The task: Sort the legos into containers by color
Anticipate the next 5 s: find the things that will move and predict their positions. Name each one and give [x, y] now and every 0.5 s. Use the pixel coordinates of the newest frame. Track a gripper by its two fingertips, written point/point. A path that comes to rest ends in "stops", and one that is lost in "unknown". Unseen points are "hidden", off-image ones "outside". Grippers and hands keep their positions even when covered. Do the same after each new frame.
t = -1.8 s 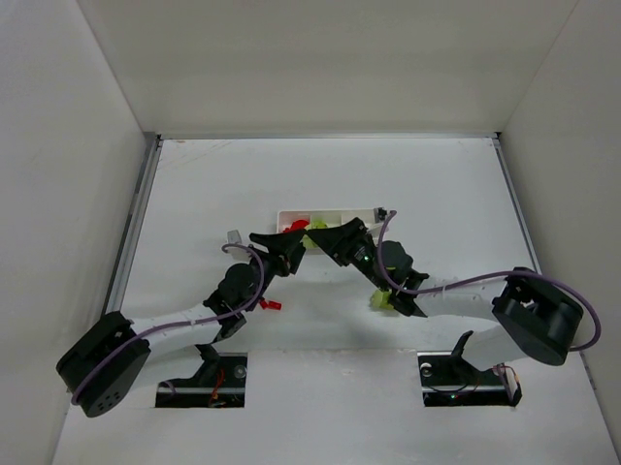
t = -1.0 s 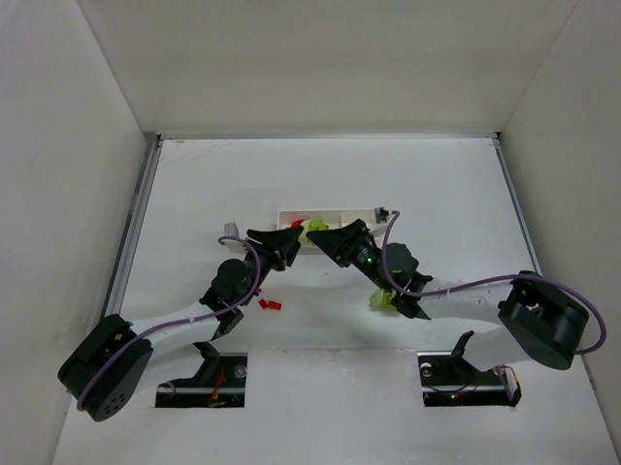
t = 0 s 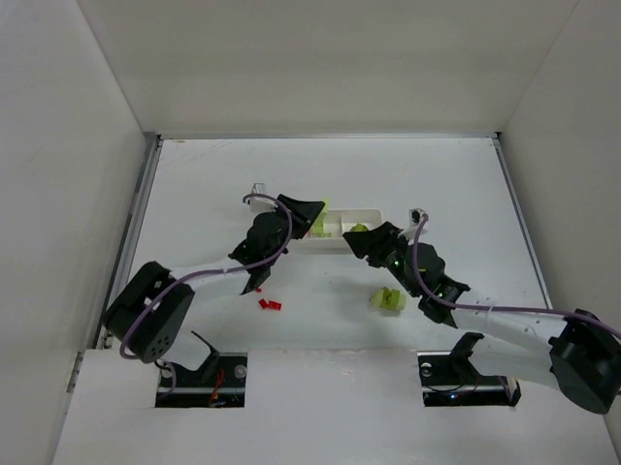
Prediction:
pale green lego brick: [323, 206] [329, 221] [333, 230] stops
small lime green lego brick: [362, 231] [363, 229] [359, 227] [349, 230] [344, 244] [343, 249] [344, 252] [347, 255] [350, 255] [356, 248] hidden
small lime green lego brick: [355, 231] [357, 230] [353, 230] [343, 237] [338, 250] [337, 256] [337, 257] [340, 259] [338, 260] [327, 256] [319, 257]
robot's left gripper: [317, 210]/[322, 203] [322, 225]/[334, 213] [321, 240]/[328, 230] [308, 233]/[322, 238] [313, 251]/[330, 270] [327, 252]/[344, 271] [332, 249]/[346, 264] [336, 252]/[344, 260] [337, 255]/[344, 263] [323, 246]/[330, 253] [314, 249]/[322, 254]
robot's right gripper: [346, 233]/[356, 237] [351, 238]/[362, 241] [347, 221]/[355, 228] [335, 231]/[338, 242] [332, 243]/[334, 254] [331, 249]/[333, 259] [331, 252]/[333, 263] [333, 255]/[335, 266] [336, 257]/[338, 268] [346, 243]/[348, 253] [355, 211]/[369, 217]

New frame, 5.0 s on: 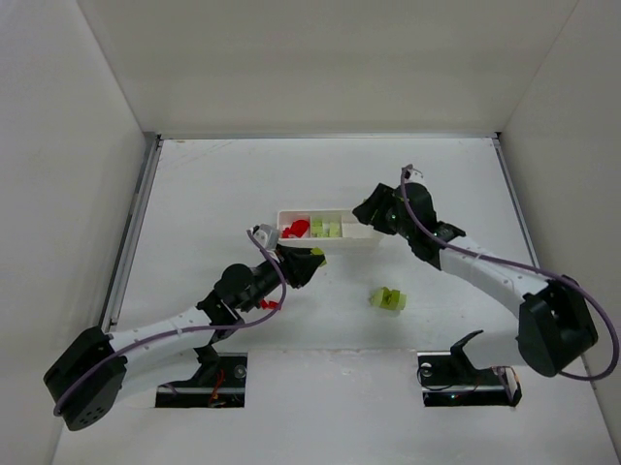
small lime green lego brick: [318, 257] [319, 256] [324, 251] [348, 229] hidden hidden [356, 223] stops
long lime green lego brick: [393, 299] [393, 299] [393, 299] [393, 299] [393, 299] [393, 299] [393, 299] [393, 299] [393, 299] [387, 293] [363, 273]
pale green curved lego: [376, 298] [376, 298] [376, 298] [376, 298] [376, 298] [376, 298] [376, 298] [376, 298] [376, 298] [372, 292] [350, 271]
square lime green lego brick: [384, 297] [384, 297] [384, 297] [384, 297] [384, 297] [384, 297] [384, 297] [384, 297] [384, 297] [380, 291] [357, 271]
robot's left gripper: [314, 250]/[322, 254] [314, 248]/[322, 253] [315, 251]/[324, 255] [343, 226]/[353, 228] [357, 219]/[367, 220] [355, 218]/[368, 219] [339, 225]/[359, 227] [322, 242]/[342, 245] [320, 266]/[341, 270] [317, 272]/[340, 278] [308, 265]/[327, 277]
robot's right gripper: [355, 211]/[370, 216] [355, 215]/[372, 218] [357, 212]/[376, 215] [403, 240]/[409, 242] [394, 255]/[402, 258] [392, 258]/[409, 264] [387, 271]/[411, 280] [390, 290]/[416, 298] [386, 296]/[407, 302] [385, 294]/[400, 298] [359, 264]/[372, 269]

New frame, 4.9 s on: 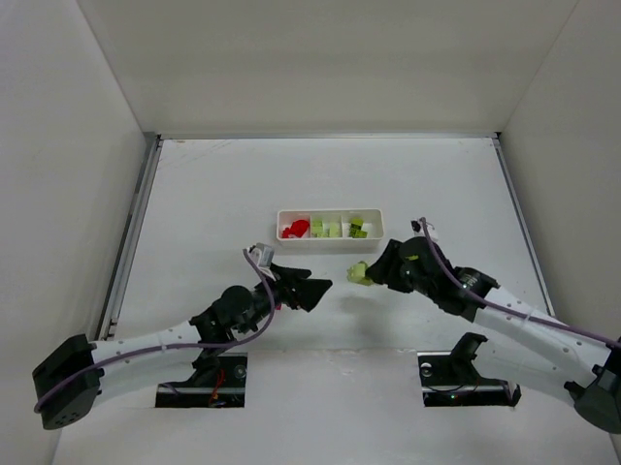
pale green sloped lego: hidden [342, 262] [337, 263] [333, 264] [333, 264] [333, 264] [327, 260] [315, 248] [313, 240] stops
long lime green lego brick: [368, 275] [340, 262] [330, 261] [326, 262] [325, 261] [326, 261] [320, 254] [307, 242] [305, 234] stops
pale green curved lego: [355, 273] [326, 258] [316, 254] [313, 254] [313, 255] [313, 255] [305, 249] [290, 238] [287, 230] stops
square lime green lego brick: [362, 273] [333, 261] [323, 259] [319, 259] [319, 260] [319, 260] [312, 253] [297, 242] [295, 235] stops
robot's left gripper: [310, 270]/[330, 280] [303, 258]/[322, 268] [301, 252]/[321, 269] [309, 255]/[327, 274] [313, 258]/[324, 270] [314, 259]/[322, 267] [312, 257]/[320, 264] [297, 251]/[303, 250] [298, 242]/[299, 236] stops
robot's right gripper: [368, 271]/[382, 275] [335, 256]/[343, 261] [327, 255]/[333, 263] [324, 253]/[329, 261] [323, 254]/[328, 263] [323, 254]/[329, 262] [326, 248]/[334, 262] [335, 256]/[344, 257] [311, 257]/[322, 254] [312, 245]/[320, 244] [310, 244]/[316, 242]

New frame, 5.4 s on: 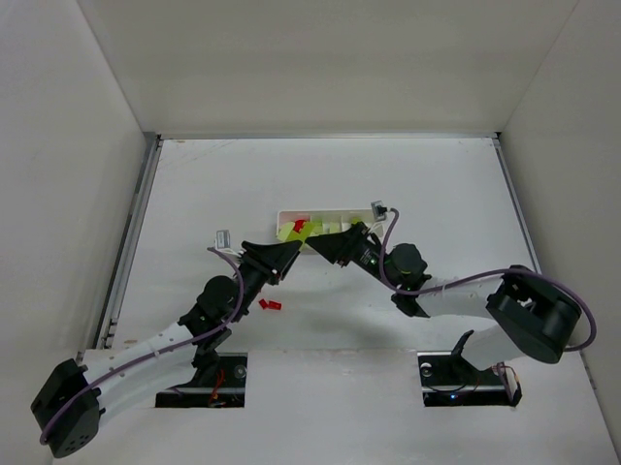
pale green sloped lego: [311, 238] [305, 235] [303, 233] [305, 233] hidden [328, 212] [324, 224] [321, 231] stops
long lime green lego brick: [305, 232] [298, 229] [295, 227] [293, 225] [291, 226] [303, 239] [310, 258] [318, 275] [327, 287] [330, 291] [332, 292]
pale green curved lego: [285, 231] [279, 227] [277, 225] [274, 223] [273, 223] [286, 233] [296, 249] [306, 264] [315, 275] [318, 276] [320, 278]
square lime green lego brick: [293, 235] [287, 232] [284, 230] [282, 229] [281, 228] [293, 239] [301, 256] [309, 272] [318, 283] [321, 285] [323, 287]
robot's left gripper: [299, 246]/[299, 241] [285, 237]/[285, 231] [292, 241]/[293, 236] [292, 240]/[292, 236] [281, 234]/[282, 229] [292, 248]/[296, 245] [297, 263]/[302, 262] [311, 281]/[315, 282] [317, 289]/[320, 292] [320, 292]/[323, 295] [322, 293]/[325, 297]
robot's right gripper: [307, 238]/[311, 237] [311, 244]/[314, 244] [304, 238]/[309, 237] [301, 235]/[303, 235] [318, 242]/[321, 242] [325, 213]/[334, 214] [320, 223]/[338, 223] [329, 228]/[346, 220] [321, 269]/[325, 255] [319, 279]/[320, 269] [319, 278]/[320, 272]

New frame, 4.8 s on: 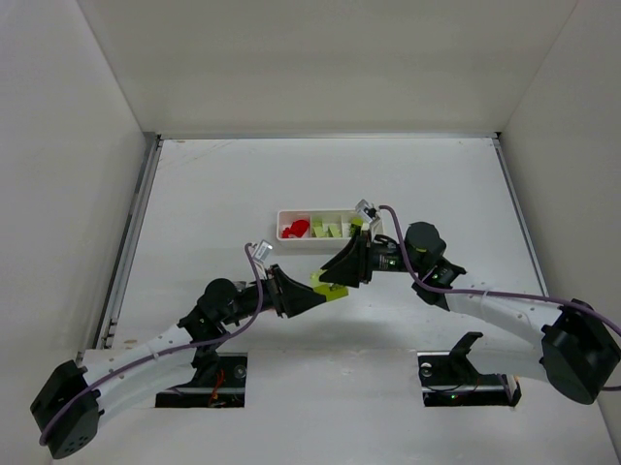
long lime green lego brick: [331, 292] [333, 293] [336, 298] [340, 281] [355, 252] [370, 223] [371, 229] [371, 229] [371, 229] [371, 229] hidden
pale green curved lego: [319, 277] [320, 279] [321, 254] [338, 236] [369, 232] [400, 228] [394, 232] [376, 222] [368, 215] [356, 212] [351, 220]
square lime green lego brick: [322, 286] [323, 288] [324, 263] [339, 244] [368, 239] [397, 235] [391, 239] [373, 228] [364, 221] [355, 218] [350, 226]
robot's left gripper: [322, 293]/[325, 296] [324, 295]/[327, 299] [327, 299]/[330, 303] [326, 282]/[331, 284] [356, 244]/[365, 245] [358, 227]/[369, 228] [344, 230]/[362, 229] [348, 245]/[357, 234] [344, 236]/[355, 231] [333, 235]/[357, 244] [342, 227]/[361, 235]
robot's right gripper: [319, 277]/[320, 272] [320, 277]/[321, 272] [320, 254]/[322, 251] [351, 217]/[355, 216] [399, 215]/[404, 215] [405, 225]/[411, 226] [396, 229]/[402, 232] [380, 218]/[384, 222] [372, 212]/[376, 218] [360, 210]/[365, 217] [355, 215]/[359, 221]

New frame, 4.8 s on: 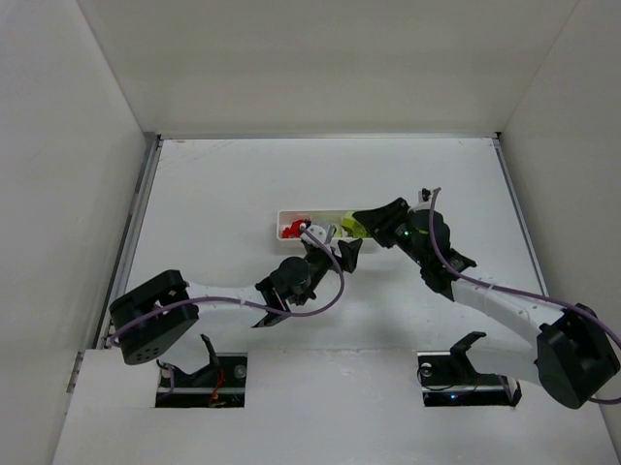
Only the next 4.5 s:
pale green curved lego: [350, 220] [351, 219] [350, 218] [365, 210] [350, 211] [325, 215] [323, 218] hidden [323, 218] hidden
square lime green lego brick: [350, 227] [348, 225] [345, 225] [335, 233] [318, 240] [300, 246] [307, 245] [347, 222] hidden [353, 228]
robot's left gripper: [337, 228]/[361, 238] [344, 226]/[355, 230] [343, 222]/[357, 227] [342, 228]/[352, 233] [305, 239]/[316, 242] [297, 242]/[307, 245] [302, 242]/[312, 245] [341, 222]/[352, 224] [357, 216]/[367, 218] [338, 213]/[362, 217]
robot's right gripper: [355, 214]/[360, 220] [356, 215]/[360, 221] [351, 217]/[355, 222] [363, 212]/[365, 218] [351, 222]/[357, 227] [327, 212]/[335, 217] [341, 206]/[352, 212] [396, 226]/[401, 230] [404, 221]/[412, 226] [403, 223]/[410, 227]

